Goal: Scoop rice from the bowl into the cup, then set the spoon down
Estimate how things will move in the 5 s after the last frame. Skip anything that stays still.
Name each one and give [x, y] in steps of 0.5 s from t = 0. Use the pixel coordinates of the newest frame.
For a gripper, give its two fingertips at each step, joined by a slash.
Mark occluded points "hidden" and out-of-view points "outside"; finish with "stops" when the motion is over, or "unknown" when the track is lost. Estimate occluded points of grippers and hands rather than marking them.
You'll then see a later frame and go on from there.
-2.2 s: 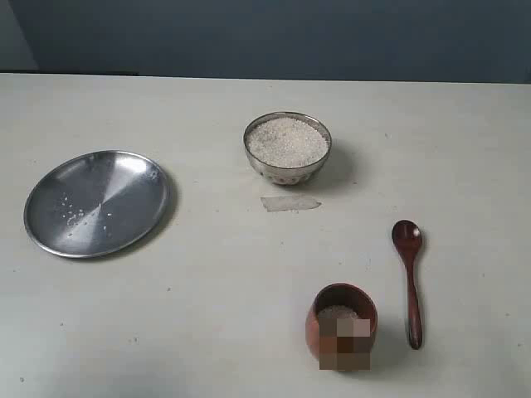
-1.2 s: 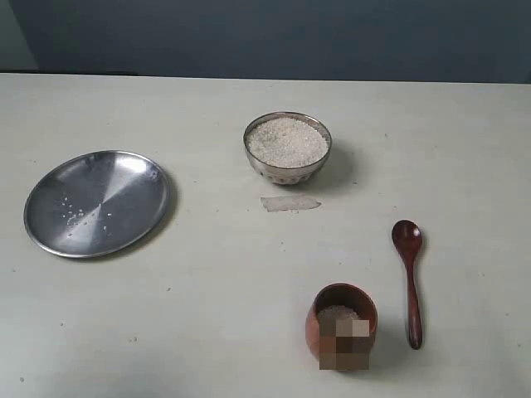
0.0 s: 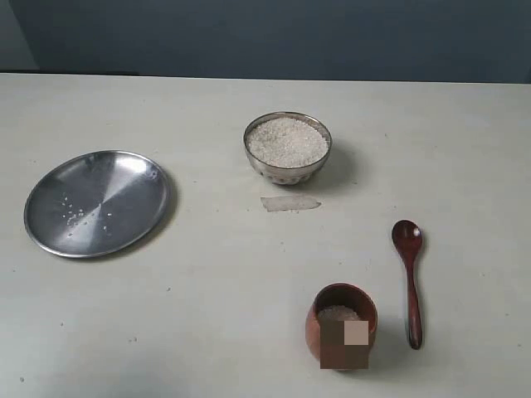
robot's left gripper: outside outside outside outside outside outside outside outside outside outside [1, 223]/[1, 223]
robot's right gripper: outside outside outside [486, 199]/[486, 199] [444, 269]/[444, 269] [432, 286]/[432, 286] [413, 281]/[413, 281] [407, 274]/[407, 274] stops

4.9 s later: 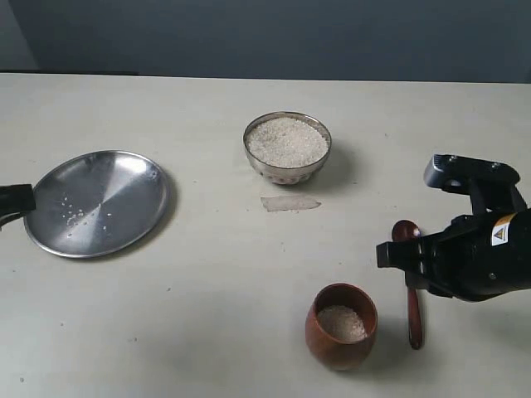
dark red wooden spoon: [411, 278] [411, 278] [411, 278] [411, 278] [411, 278] [411, 278] [414, 278] [422, 278] stops
brown wooden cup: [341, 327] [341, 327] [341, 327] [341, 327] [341, 327] [341, 327] [345, 324] [354, 317] [330, 316] stops
robot's right gripper: [408, 277]/[408, 277] [408, 278]/[408, 278] [414, 280]/[414, 280] [416, 279]/[416, 279] [417, 288]/[417, 288] [400, 306]/[432, 302] [403, 316]/[431, 311] [422, 310]/[452, 306] [412, 294]/[442, 291] [422, 314]/[452, 311] [418, 320]/[447, 317]

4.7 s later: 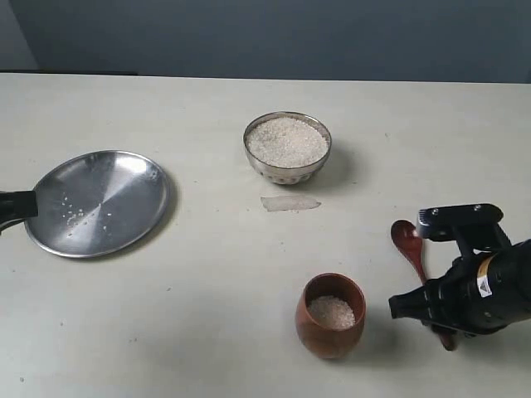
dark red wooden spoon: [422, 278] [421, 278] [413, 238] [405, 227] [384, 231] [379, 232] stops
robot's right gripper: [420, 316]/[450, 313] [422, 319]/[443, 317] [421, 286]/[435, 285] [425, 261]/[437, 255] [397, 269]/[408, 264] [385, 265]/[407, 255] [396, 245]/[419, 236] [393, 262]/[414, 255] [396, 257]/[417, 251] [393, 260]/[415, 255] [388, 265]/[410, 258]

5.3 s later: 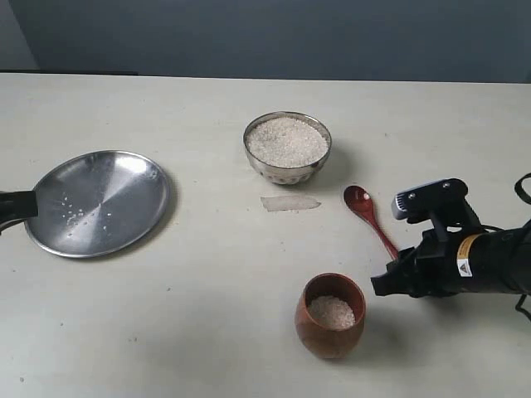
dark red wooden spoon: [379, 232] [387, 220] [375, 179] [363, 137] [355, 113] hidden hidden hidden [310, 152] [315, 154] [315, 150]
robot's right gripper: [388, 271]/[409, 265] [397, 257]/[409, 253] [435, 139]/[448, 130] [404, 115]/[412, 101] [386, 113]/[388, 98] [367, 121]/[369, 107] [350, 145]/[351, 132] [335, 166]/[339, 154] [322, 173]/[328, 161] [325, 173]/[334, 164] [317, 177]/[327, 168]

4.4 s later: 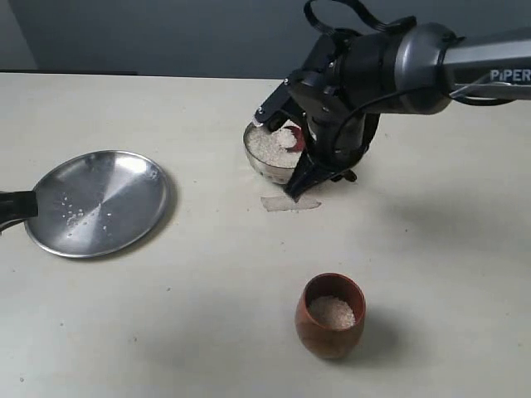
dark red wooden spoon: [315, 154] [315, 151] [314, 148] [315, 146] [316, 146] [314, 145] [318, 144] [333, 146] [361, 177] [389, 222] [405, 258]
robot's right gripper: [327, 176]/[336, 167] [318, 177]/[327, 168] [323, 179]/[334, 172] [324, 168]/[335, 161] [324, 167]/[335, 159] [329, 163]/[341, 157] [316, 161]/[329, 156] [335, 170]/[348, 164] [385, 205]/[399, 198] [418, 273]/[431, 264] [442, 308]/[455, 297]

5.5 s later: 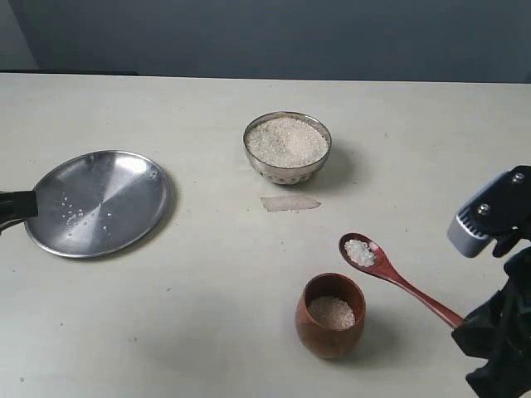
dark red wooden spoon: [404, 284] [417, 289] [417, 286] [416, 282] [415, 277] [420, 277] [415, 279] [413, 274] [410, 262] stops
robot's right gripper: [457, 345]/[469, 332] [482, 361]/[493, 345] [492, 351]/[501, 334] [491, 338]/[497, 318] [488, 324]/[493, 304] [500, 311]/[502, 290] [493, 307]/[493, 285] [485, 294]/[483, 272] [479, 282]/[476, 261] [486, 278]/[482, 256] [484, 275]/[478, 254]

